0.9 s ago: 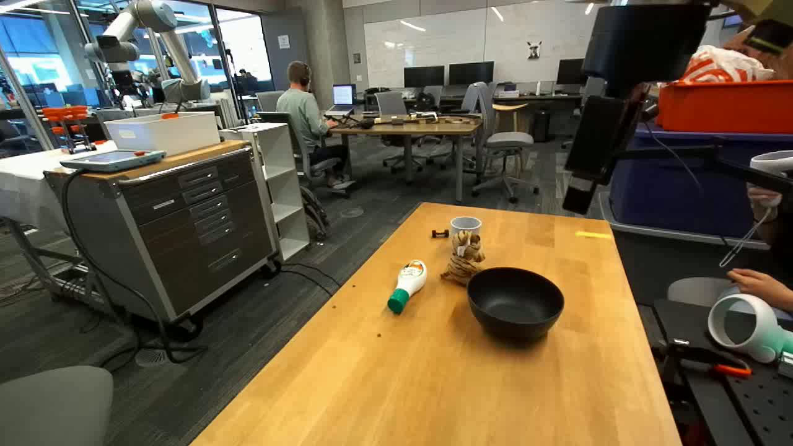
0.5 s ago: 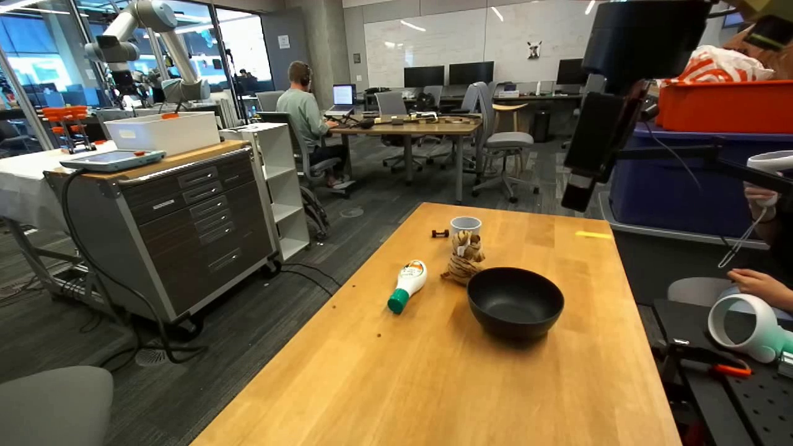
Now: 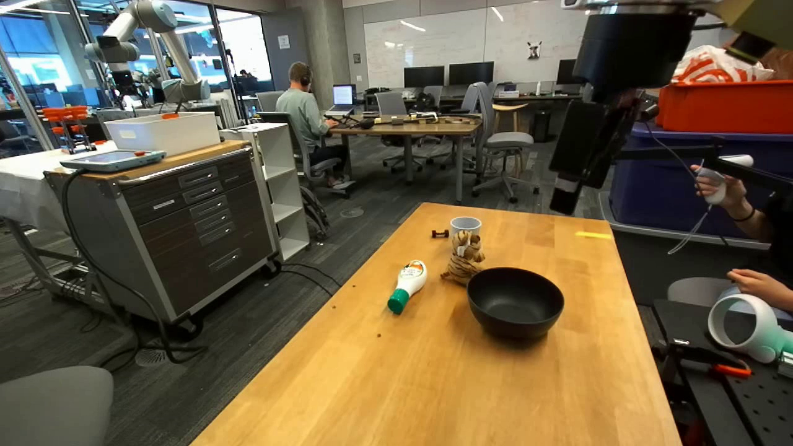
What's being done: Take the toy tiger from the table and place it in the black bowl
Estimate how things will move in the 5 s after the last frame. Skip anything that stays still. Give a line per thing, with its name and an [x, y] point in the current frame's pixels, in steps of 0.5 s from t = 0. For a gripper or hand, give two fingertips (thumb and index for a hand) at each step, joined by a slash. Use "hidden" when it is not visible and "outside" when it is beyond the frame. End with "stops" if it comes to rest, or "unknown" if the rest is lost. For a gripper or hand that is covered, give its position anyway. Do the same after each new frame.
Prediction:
striped plush toy tiger: [463, 260] [463, 260] [463, 260] [463, 260] [463, 260] [463, 260] [463, 260] [464, 260] [468, 259] [467, 254] [464, 239]
white handheld VR controller: [721, 175] [678, 181] [660, 191] [645, 198] [637, 207] [638, 219] [638, 223] [638, 223] [640, 220] [655, 202] [681, 180]
human hand (operator's right, holding controller) on the left: [712, 175]/[695, 181] [673, 181]/[658, 177] [659, 191]/[646, 195] [645, 198]/[633, 203] [637, 206]/[626, 212] [638, 217]/[627, 225] [639, 223]/[628, 229] [639, 223]/[628, 229] [641, 220]/[631, 227] [654, 202]/[642, 208] [679, 179]/[663, 183]
gripper: [589, 185]/[562, 209] [536, 178]/[487, 186] [507, 183]/[456, 184] [490, 199]/[444, 195] [478, 210]/[435, 206] [483, 219]/[443, 218] [489, 235]/[449, 237] [493, 240]/[456, 244] [485, 246]/[472, 248] [477, 245]/[474, 246] [455, 218]/[453, 219]

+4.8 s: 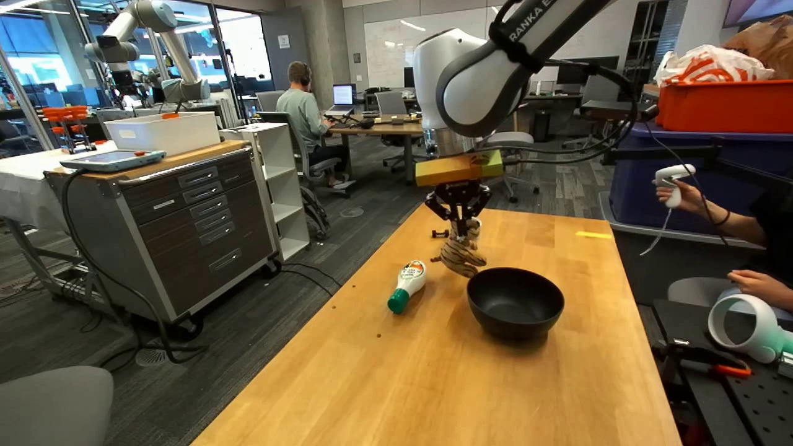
striped plush toy tiger: [461, 249] [467, 225] [489, 230] [508, 251] [510, 270] [511, 290] stops
white handheld VR controller: [674, 181] [692, 179] [696, 200] [695, 224] [693, 230] [691, 237] [691, 236] [691, 226] [691, 209] [694, 198] [696, 196]
human hand (operator's right, holding controller) on the left: [670, 181]/[655, 185] [691, 176]/[673, 181] [696, 198]/[678, 204] [694, 223]/[676, 230] [692, 230]/[674, 236] [690, 237]/[672, 242] [688, 236]/[669, 238] [687, 226]/[666, 224] [686, 209]/[666, 204] [692, 198]/[673, 197] [695, 196]/[678, 199]
gripper: [465, 233]/[462, 234] [463, 199]/[460, 200] [500, 193]/[497, 194] [522, 234]/[520, 235] [517, 266]/[515, 268] [518, 280]/[516, 281] [521, 283]/[518, 285] [529, 273]/[504, 290] [524, 253]/[485, 276] [512, 230]/[468, 245] [506, 213]/[456, 218]

